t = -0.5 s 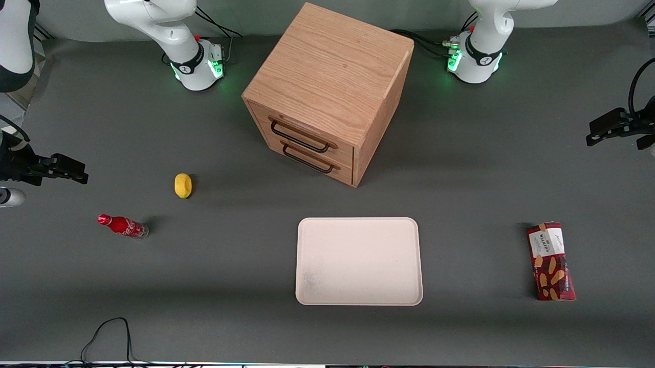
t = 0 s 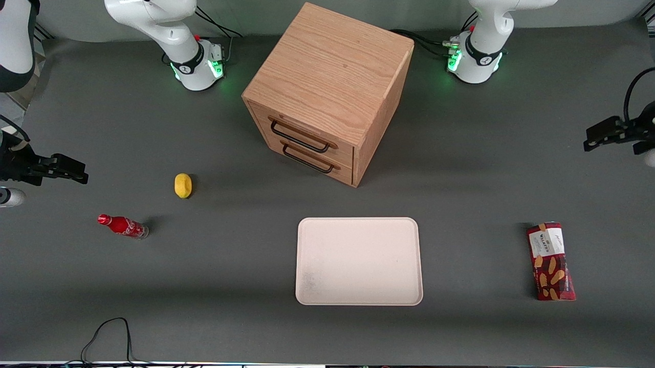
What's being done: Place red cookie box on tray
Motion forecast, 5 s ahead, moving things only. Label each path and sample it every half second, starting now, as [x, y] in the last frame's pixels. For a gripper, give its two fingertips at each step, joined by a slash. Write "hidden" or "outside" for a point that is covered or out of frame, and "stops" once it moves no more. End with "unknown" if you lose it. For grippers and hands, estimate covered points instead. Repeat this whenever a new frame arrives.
red cookie box: [552, 262] [552, 262] [552, 262] [551, 261] [547, 255] [492, 239] [420, 248] [409, 252] stops
gripper: [585, 150]/[631, 153] [564, 221]/[604, 224] [551, 260]/[585, 263] [545, 265]/[557, 265] [551, 265]/[552, 265] [489, 244]/[490, 244] [415, 252]/[417, 252] [407, 256]/[408, 256] [400, 263]/[419, 263] [476, 234]/[514, 231] [554, 180]/[595, 181]

